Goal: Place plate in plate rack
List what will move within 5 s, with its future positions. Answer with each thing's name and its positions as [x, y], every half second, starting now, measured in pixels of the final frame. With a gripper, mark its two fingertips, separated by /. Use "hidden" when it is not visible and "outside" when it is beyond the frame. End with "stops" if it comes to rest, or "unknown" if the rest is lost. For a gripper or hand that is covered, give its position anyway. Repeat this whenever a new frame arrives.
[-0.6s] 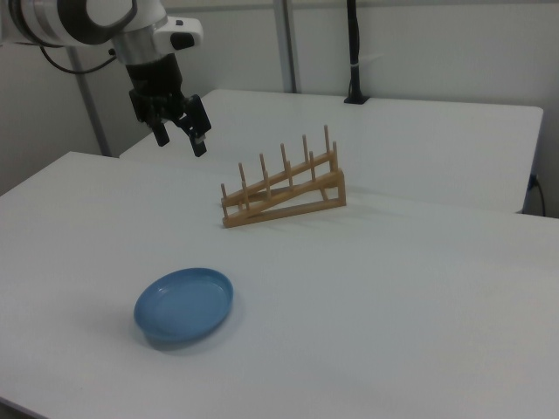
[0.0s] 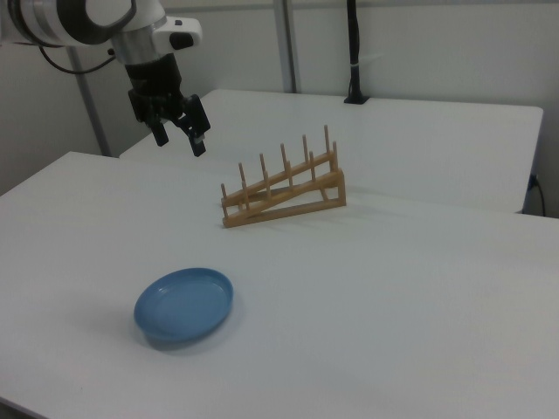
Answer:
blue plate: [183, 305] [183, 305] [183, 305] [183, 305] [183, 305] [183, 305] [183, 305] [183, 304] [178, 293] [195, 242] [213, 189]
gripper: [200, 154]/[166, 145] [199, 153]/[166, 144] [200, 154]/[165, 146] [202, 171]/[158, 168] [228, 232]/[183, 227] [242, 289]/[199, 284] [247, 309]/[208, 300] [242, 318]/[215, 310] [220, 306]/[216, 304] [225, 273]/[223, 273] [243, 215]/[241, 214]

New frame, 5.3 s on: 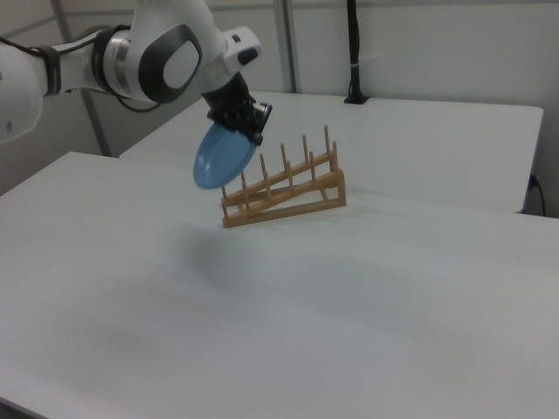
blue plate: [225, 153] [244, 137] [263, 122] [278, 112] [278, 130] [279, 146] [279, 150] [279, 154] stops
gripper: [259, 144]/[257, 144] [281, 113]/[279, 113] [292, 106]/[291, 107] [286, 110]/[285, 110] [286, 130]/[285, 131] [288, 142]/[287, 142] [291, 140]/[280, 143] [287, 112]/[265, 110] [262, 124]/[246, 111] [164, 136]/[151, 120] [164, 159]/[134, 146]

